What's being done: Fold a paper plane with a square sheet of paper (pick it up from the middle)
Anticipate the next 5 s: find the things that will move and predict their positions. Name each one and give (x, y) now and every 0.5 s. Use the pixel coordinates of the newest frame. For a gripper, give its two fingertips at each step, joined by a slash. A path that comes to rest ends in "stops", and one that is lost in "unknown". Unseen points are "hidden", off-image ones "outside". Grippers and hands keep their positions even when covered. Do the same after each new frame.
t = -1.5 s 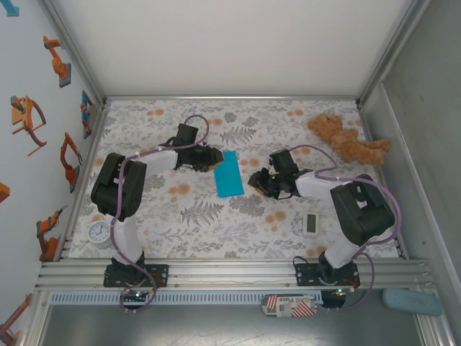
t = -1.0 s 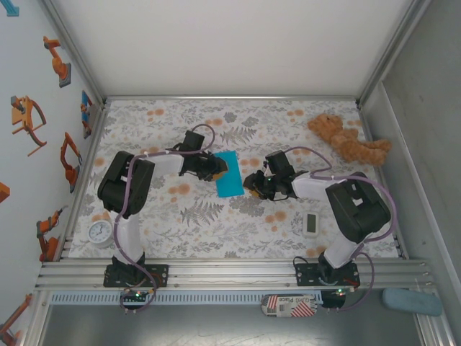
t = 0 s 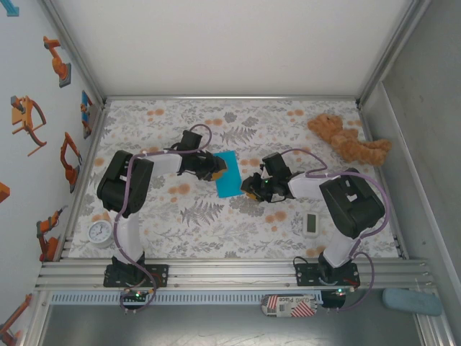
robot's right gripper: (241, 189)/(246, 194) (241, 189)/(246, 193) (240, 189)/(245, 192) (239, 187)/(243, 190) (238, 186)/(240, 188) (241, 188)/(241, 188) (242, 188)/(243, 188) (233, 182)/(233, 182) (227, 181)/(227, 181) stops

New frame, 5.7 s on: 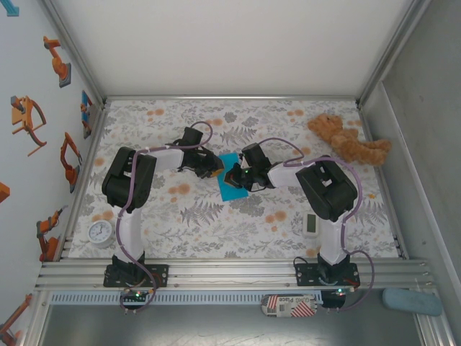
robot's left gripper: (222, 172)/(224, 170) (222, 172)/(224, 170) (222, 172)/(224, 170) (221, 172)/(224, 170) (208, 162)/(212, 159) (211, 167)/(213, 166) (223, 177)/(223, 177) (221, 179)/(221, 179) (221, 178)/(221, 178) (221, 178)/(222, 178) (222, 173)/(223, 173)

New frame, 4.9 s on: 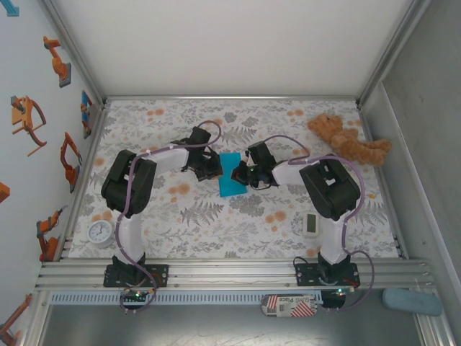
robot's left gripper: (222, 175)/(222, 175) (230, 180)/(230, 180) (231, 183)/(231, 183) (231, 185)/(231, 184) (232, 189)/(232, 188) (230, 191)/(230, 191) (228, 191)/(229, 191) (221, 199)/(221, 199) (226, 185)/(226, 184) (223, 192)/(223, 191) (223, 192)/(223, 191)

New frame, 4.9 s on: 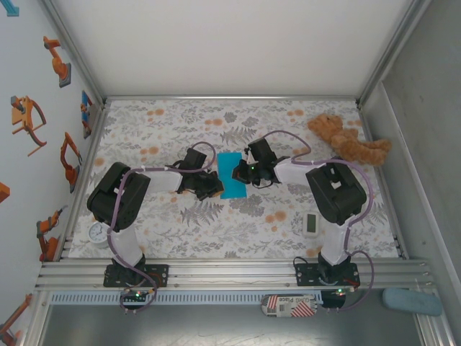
folded turquoise paper: (231, 175) (231, 175) (230, 174) (229, 176) (229, 176) (229, 176) (229, 176) (229, 176) (229, 174) (227, 157) (226, 136)
robot's left gripper: (223, 192)/(223, 191) (223, 192)/(223, 191) (222, 192)/(223, 192) (223, 186)/(224, 186) (222, 175)/(224, 174) (218, 179)/(221, 178) (218, 179)/(220, 178) (218, 179)/(220, 178) (216, 180)/(219, 179) (196, 161)/(207, 151) (206, 151)/(213, 140)
robot's right gripper: (233, 177)/(233, 177) (227, 186)/(227, 186) (236, 175)/(236, 175) (252, 160)/(254, 161) (243, 170)/(251, 175) (234, 173)/(240, 178) (232, 175)/(236, 179) (231, 176)/(234, 178) (229, 179)/(229, 179) (228, 158)/(228, 158) (224, 137)/(224, 137)

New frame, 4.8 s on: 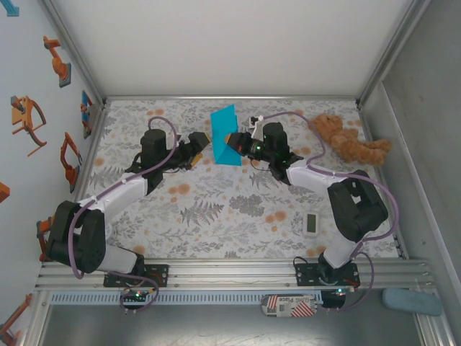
folded turquoise paper: (226, 136) (225, 134) (224, 133) (222, 134) (209, 146) (183, 147) (190, 161) (197, 164) (200, 166) (202, 167) (212, 173)
robot's left gripper: (202, 153)/(211, 142) (211, 152)/(217, 142) (217, 145)/(220, 138) (217, 143)/(217, 141) (206, 152)/(207, 151) (176, 151)/(178, 151) (187, 161)/(190, 162) (206, 164)/(220, 163) (165, 168)/(185, 158) (157, 176)/(175, 162) (167, 181)/(186, 167)
robot's right gripper: (225, 139)/(225, 139) (224, 136)/(224, 136) (223, 135)/(223, 135) (225, 134)/(226, 135) (248, 139)/(256, 145) (265, 141)/(277, 148) (275, 145)/(287, 153) (268, 151)/(281, 159) (217, 162)/(227, 166) (196, 165)/(205, 168) (213, 176)/(222, 178)

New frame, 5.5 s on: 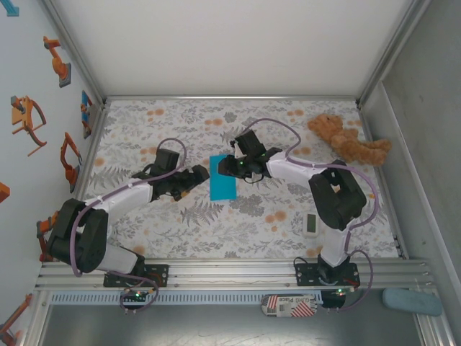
robot's left gripper: (190, 189)/(207, 178) (198, 189)/(209, 180) (201, 195)/(210, 188) (208, 199)/(213, 194) (213, 194)/(219, 189) (212, 187)/(218, 182) (214, 184)/(217, 180) (215, 182)/(217, 180) (215, 181)/(215, 180) (215, 178)/(216, 177) (222, 172)/(222, 172)
robot's right gripper: (219, 171)/(227, 172) (223, 173)/(229, 175) (226, 176)/(231, 177) (226, 176)/(231, 178) (226, 176)/(231, 177) (226, 176)/(231, 177) (226, 176)/(231, 177) (225, 175)/(230, 177) (225, 175)/(230, 176) (229, 167)/(247, 166) (226, 186)/(240, 175)

